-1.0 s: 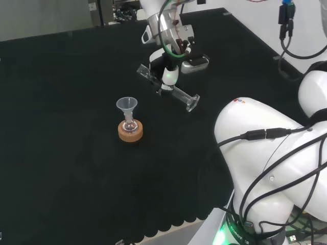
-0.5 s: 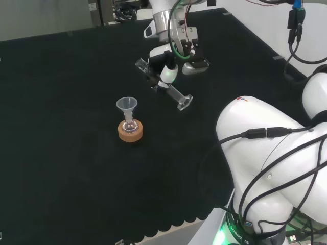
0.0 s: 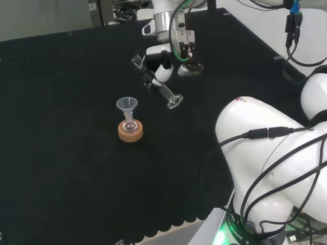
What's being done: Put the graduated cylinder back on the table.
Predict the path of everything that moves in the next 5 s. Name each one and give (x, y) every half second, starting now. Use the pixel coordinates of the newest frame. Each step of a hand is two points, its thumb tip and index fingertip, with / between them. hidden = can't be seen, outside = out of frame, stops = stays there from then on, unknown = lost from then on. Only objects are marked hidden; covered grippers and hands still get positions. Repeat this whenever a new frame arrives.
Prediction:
clear graduated cylinder: (156, 81) (152, 75) (146, 71) (142, 69) (139, 70) (138, 71) (138, 74) (138, 76) stops
five-fingered robot hand: (149, 85)/(143, 75) (145, 79)/(140, 68) (139, 76)/(136, 65) (135, 73)/(132, 62) (132, 74)/(129, 63) (131, 75)/(129, 64) (131, 78)/(129, 66) (131, 81)/(129, 69) (132, 80)/(128, 69) (134, 79)/(128, 68) (138, 73)/(134, 59)

